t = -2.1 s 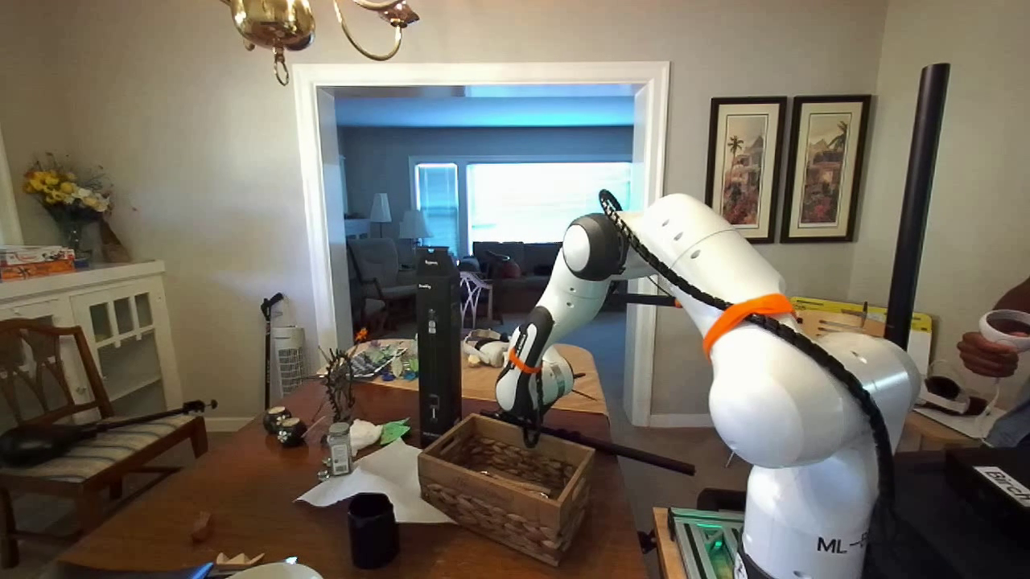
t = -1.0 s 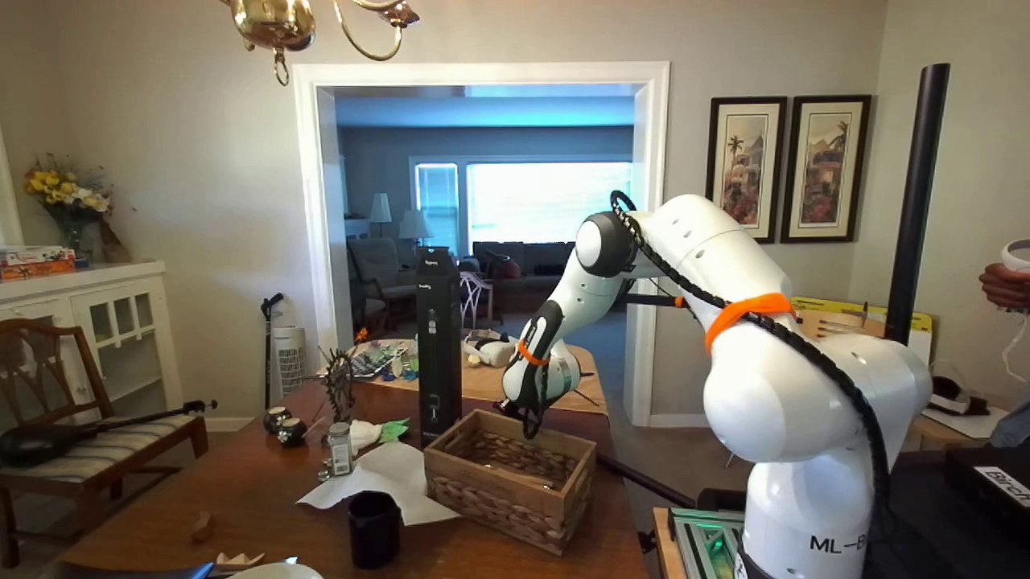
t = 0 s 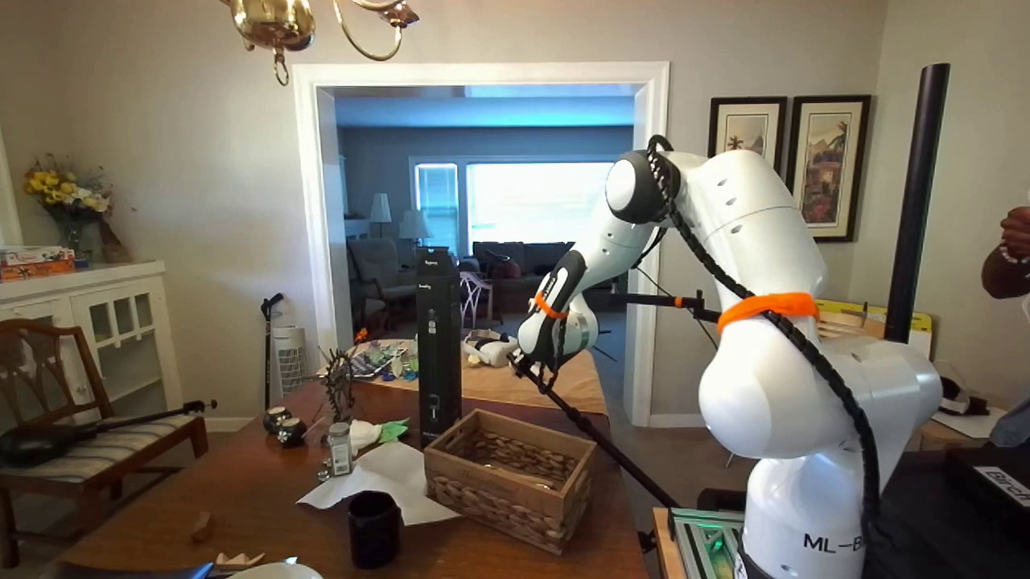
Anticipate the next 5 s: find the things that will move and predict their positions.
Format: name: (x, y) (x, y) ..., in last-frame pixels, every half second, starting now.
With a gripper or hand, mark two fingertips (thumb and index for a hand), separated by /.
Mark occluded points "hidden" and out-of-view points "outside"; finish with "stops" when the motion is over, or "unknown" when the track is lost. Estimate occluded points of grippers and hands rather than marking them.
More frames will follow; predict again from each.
black telescopic rod: (594, 434) (591, 427) (590, 416) (588, 401) (584, 382) (578, 362) (571, 343) (556, 326) (542, 308) (529, 294) (518, 284)
human hand: (1025, 212)/(1004, 222) (1026, 181)/(1005, 189) (1028, 152)/(1012, 160) (1028, 134)/(1019, 142) outside outside outside outside outside outside outside
gripper: (524, 372)/(519, 376) (523, 363)/(518, 366) (529, 348)/(525, 351) (533, 327)/(528, 330) (536, 306)/(531, 308) (536, 287)/(532, 290) (532, 269)/(528, 272) (527, 254)/(522, 257) (524, 241)/(519, 244) (517, 226)/(512, 228) (509, 213)/(504, 215)

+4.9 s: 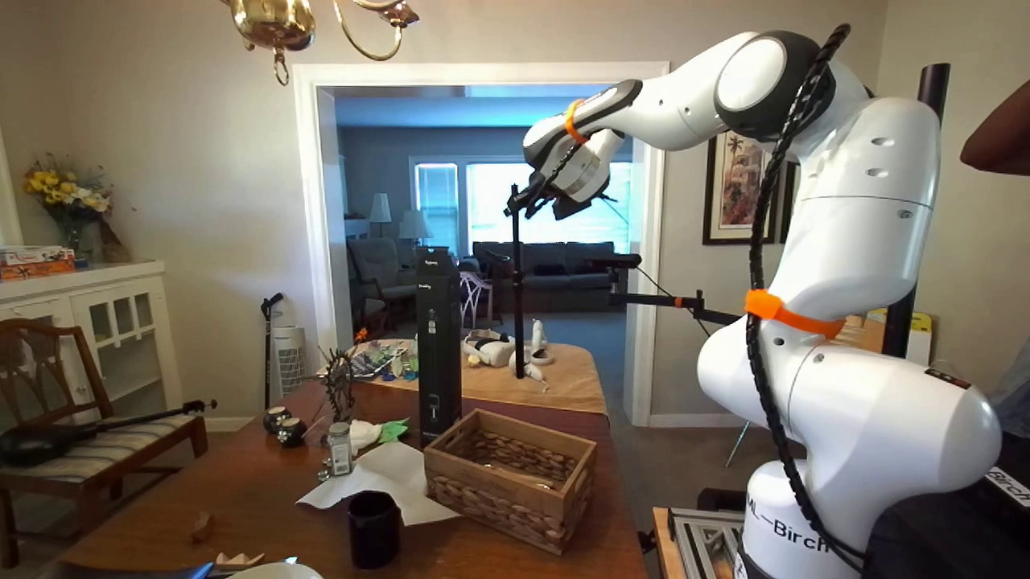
black telescopic rod: (518, 285) (517, 280) (520, 301) (524, 327) (529, 330) stops
human hand: outside outside outside (1028, 63)/(1023, 73) (1028, 73)/(1018, 81) (1028, 79)/(1019, 87) (1028, 86)/(1019, 94) (1028, 103)/(1023, 111) (1026, 108)/(1011, 117) (1024, 124)/(1008, 133) (1028, 155)/(1015, 163)
gripper: (510, 215)/(505, 217) (505, 206)/(500, 208) (504, 229)/(499, 230) (514, 255)/(511, 258) (523, 258)/(520, 260) (522, 258)/(519, 260) (525, 258)/(522, 260) (527, 260)/(524, 262) (535, 266)/(532, 268) (537, 266)/(534, 268) (534, 283)/(531, 286)

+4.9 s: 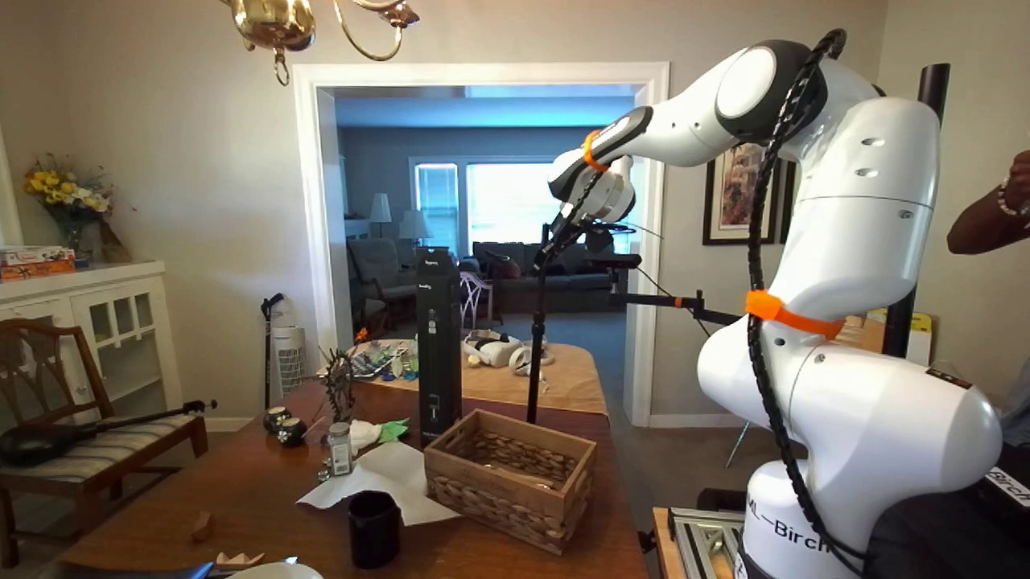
black telescopic rod: (538, 330) (533, 330) (528, 331) (524, 333) (519, 338) (515, 344) (511, 351) (527, 369) (537, 377) (536, 377) (517, 373)
human hand: (1028, 153)/(1017, 161) (1026, 162)/(1011, 170) (1027, 175)/(1017, 185) outside outside outside outside outside outside outside outside
gripper: (536, 276)/(533, 279) (528, 294)/(525, 297) (524, 300)/(520, 302) (515, 310)/(513, 314) (510, 319)/(507, 322) (502, 325)/(500, 329) (493, 332)/(492, 336) (506, 362)/(505, 367) (511, 369)/(511, 374) (516, 367)/(516, 373) (496, 369)/(497, 376)

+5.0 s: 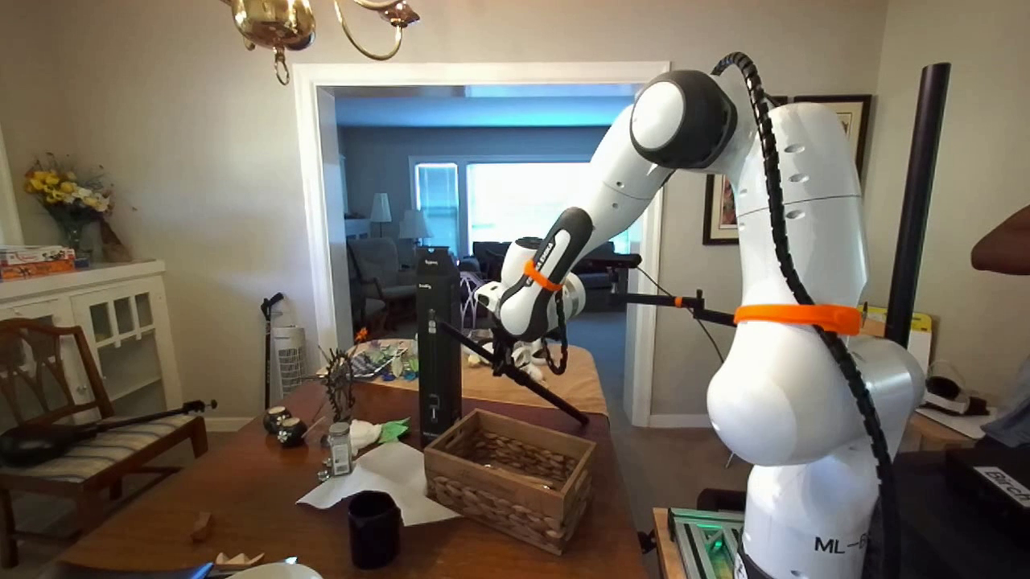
black telescopic rod: (517, 373) (499, 380) (496, 381) (490, 389) (484, 397) (481, 407) (483, 418) (484, 433) (484, 450) (484, 457) (489, 457)
gripper: (496, 369)/(497, 376) (480, 380)/(483, 386) (482, 382)/(487, 389) (476, 394)/(482, 400) (473, 405)/(480, 411) (473, 415)/(481, 421) (475, 426)/(483, 432) (478, 438)/(486, 444) (481, 446)/(489, 453) (471, 435)/(496, 458) (474, 424)/(502, 455)

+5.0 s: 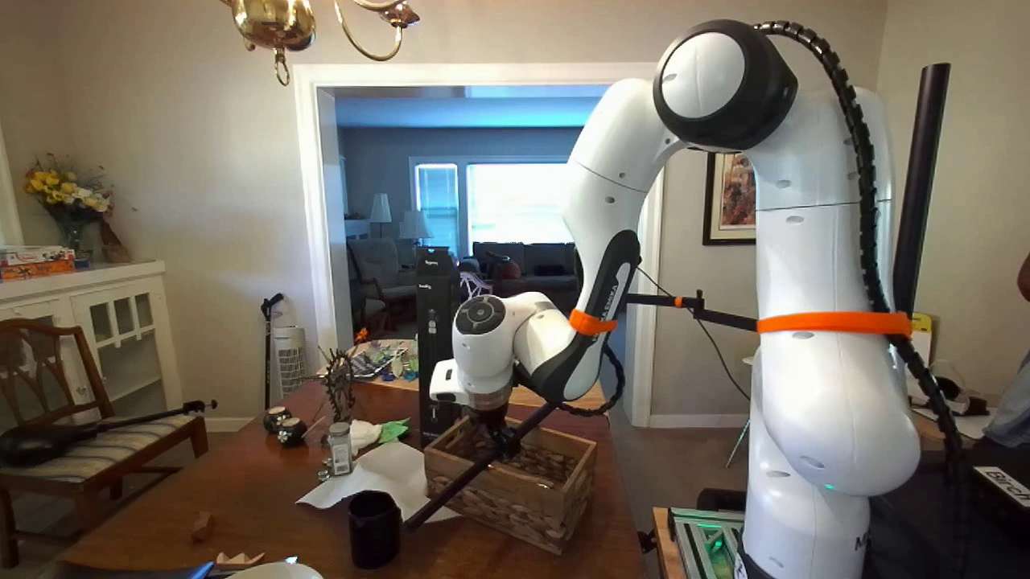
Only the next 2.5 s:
black telescopic rod: (489, 457) (504, 461) (530, 472) (546, 478) (541, 473) (536, 468)
gripper: (474, 424)/(502, 455) (501, 420)/(516, 452) (511, 406)/(508, 433) (518, 391)/(499, 410) (517, 391)/(484, 402) (509, 383)/(477, 394)

